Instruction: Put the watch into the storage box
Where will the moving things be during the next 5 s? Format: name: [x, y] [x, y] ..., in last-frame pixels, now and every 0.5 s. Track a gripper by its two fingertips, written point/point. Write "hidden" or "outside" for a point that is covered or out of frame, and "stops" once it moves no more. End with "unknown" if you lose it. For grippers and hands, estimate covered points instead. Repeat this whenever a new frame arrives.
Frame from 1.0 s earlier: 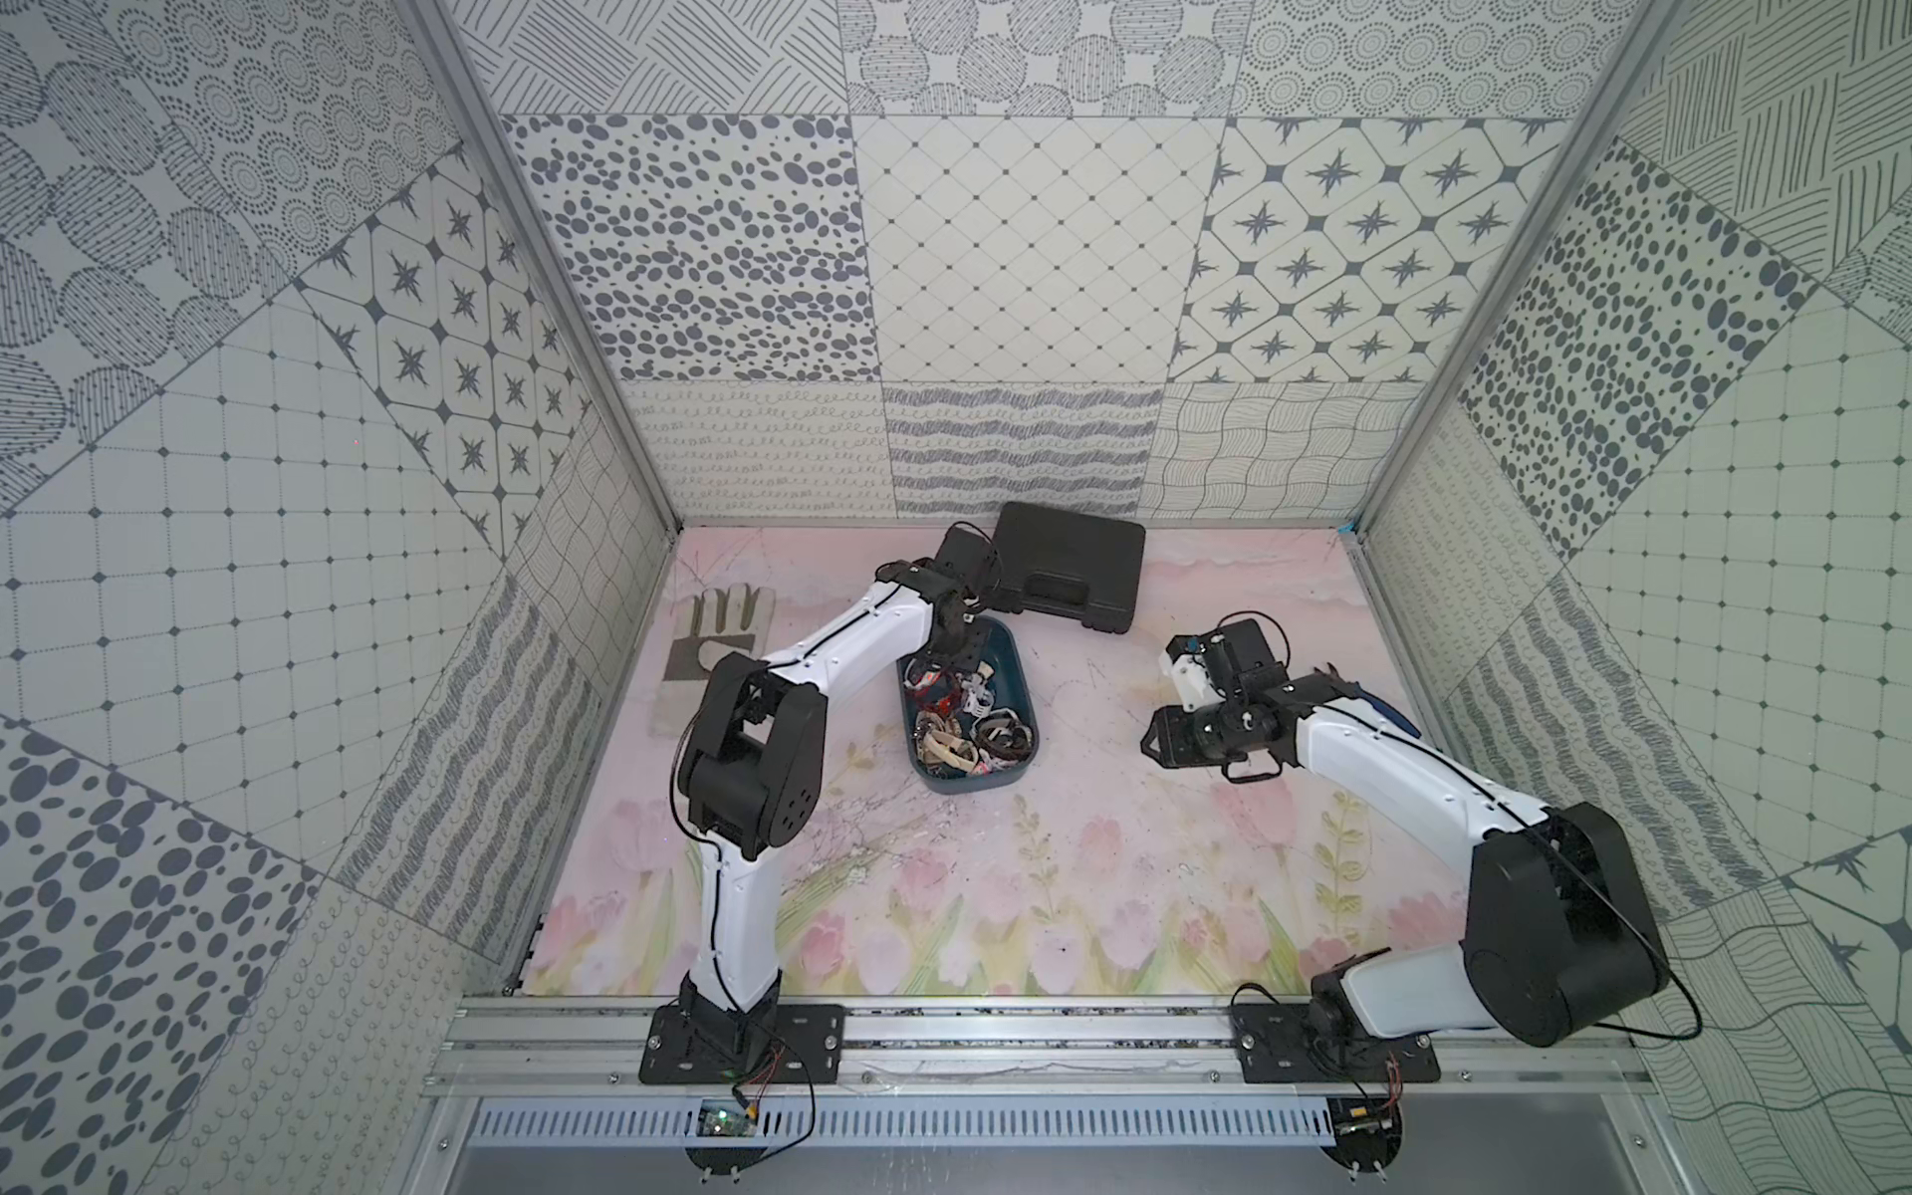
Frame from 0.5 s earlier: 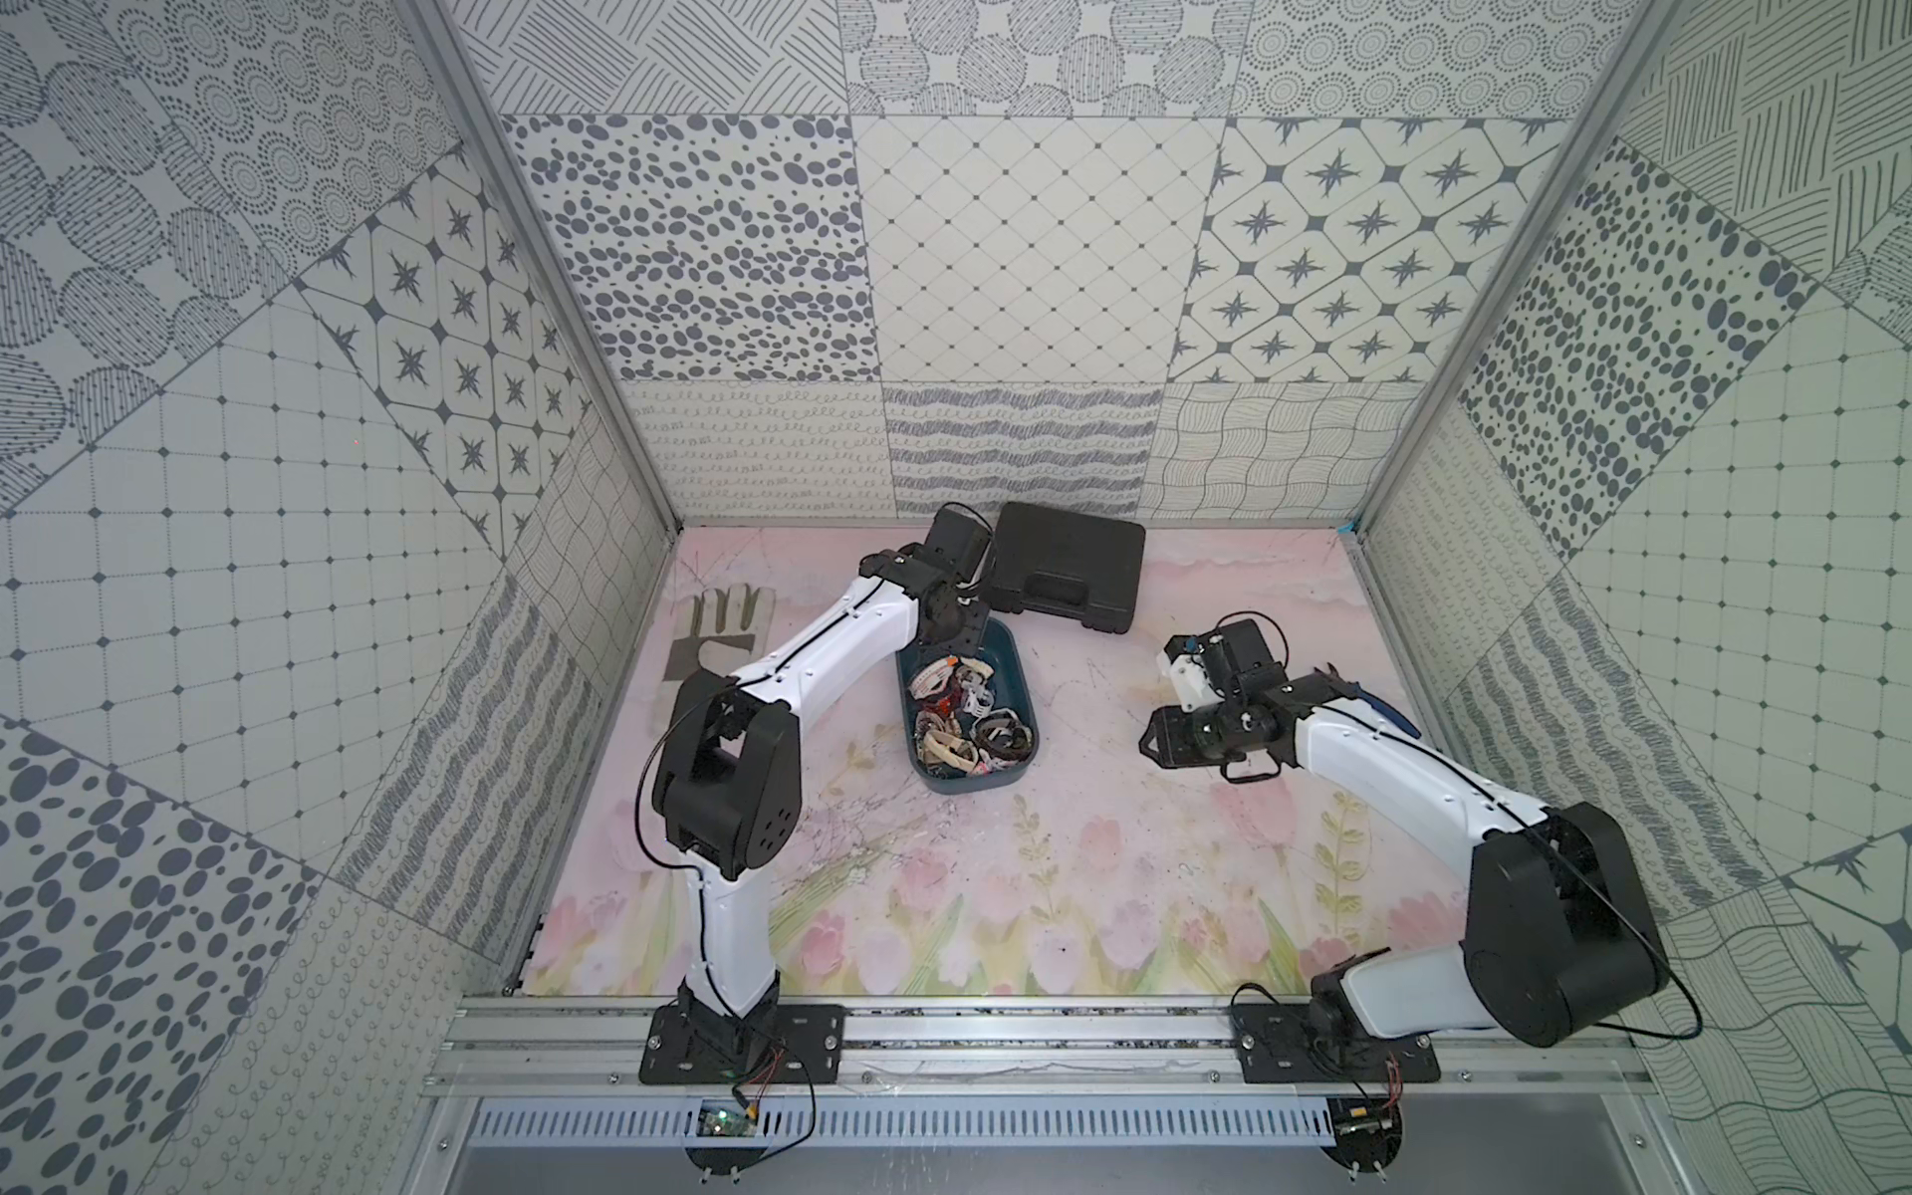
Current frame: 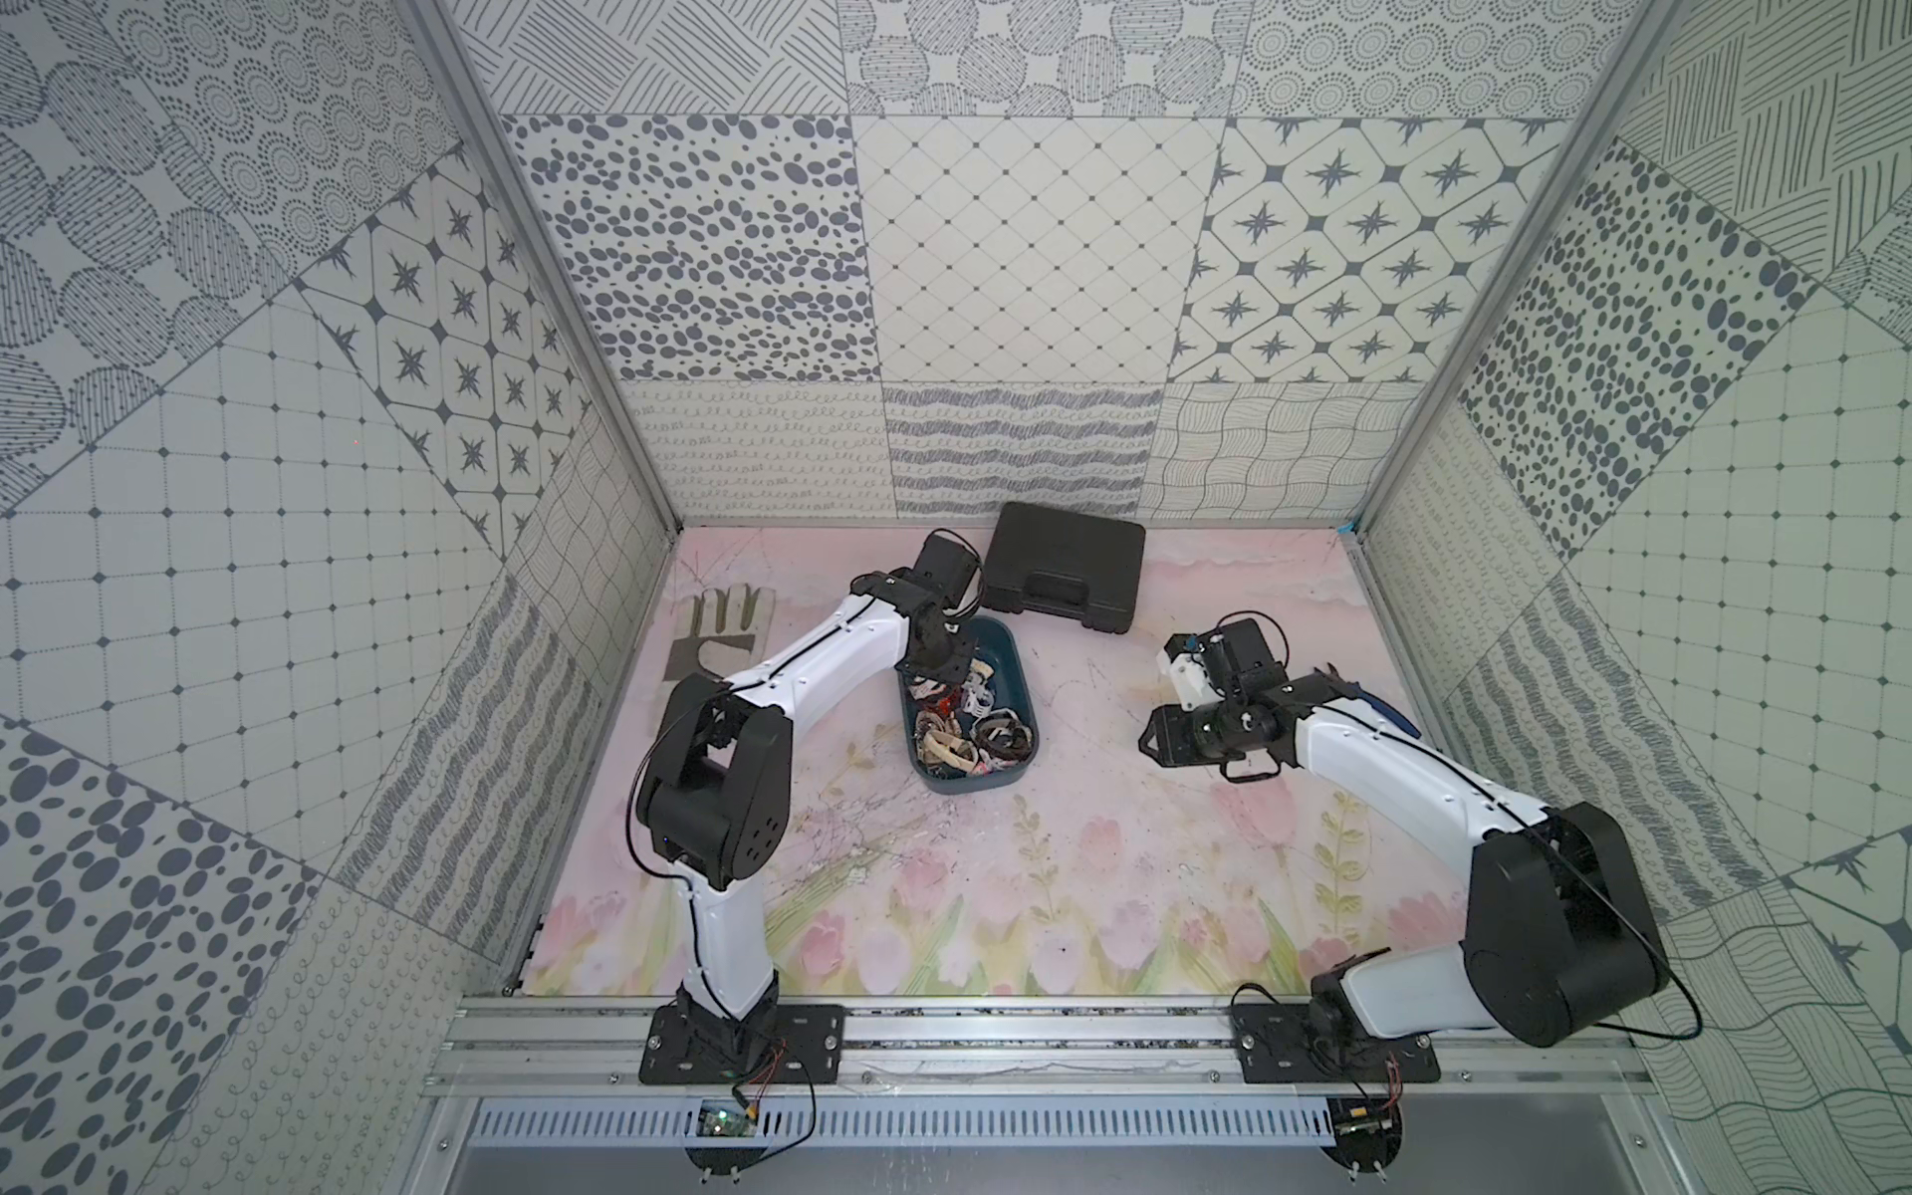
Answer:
robot's left gripper: [932, 661]/[958, 669] [931, 669]/[952, 675] [930, 661]/[940, 664] [932, 652]/[935, 653] [936, 650]/[939, 649] [942, 661]/[950, 659] [929, 656]/[953, 650] [884, 645]/[920, 639] [768, 689]/[841, 673] [716, 732]/[789, 710] [735, 695]/[806, 681]
robot's right gripper: [1140, 746]/[1164, 745] [1139, 746]/[1163, 745] [1139, 746]/[1162, 745] [1134, 747]/[1158, 745] [1130, 751]/[1154, 749] [1127, 754]/[1151, 751] [1125, 757]/[1149, 753] [1139, 703]/[1167, 699] [1205, 660]/[1269, 666] [1259, 645]/[1335, 662] [1242, 669]/[1312, 681]

